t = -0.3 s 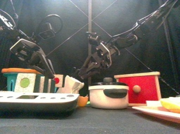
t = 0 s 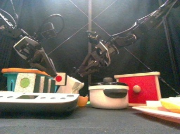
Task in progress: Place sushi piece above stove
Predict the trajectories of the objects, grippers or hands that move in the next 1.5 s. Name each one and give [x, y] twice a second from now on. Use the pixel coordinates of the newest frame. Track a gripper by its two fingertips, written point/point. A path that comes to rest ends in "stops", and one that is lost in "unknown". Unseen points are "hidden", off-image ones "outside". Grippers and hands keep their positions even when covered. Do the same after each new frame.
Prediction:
sushi piece with red dot: [60, 79] [71, 86] hidden hidden
left gripper: [55, 77]/[58, 76] [66, 85]/[68, 83] [65, 93]/[67, 92] [57, 96]/[59, 94]
right gripper: [82, 77]/[78, 72] [85, 77]/[81, 73] stops

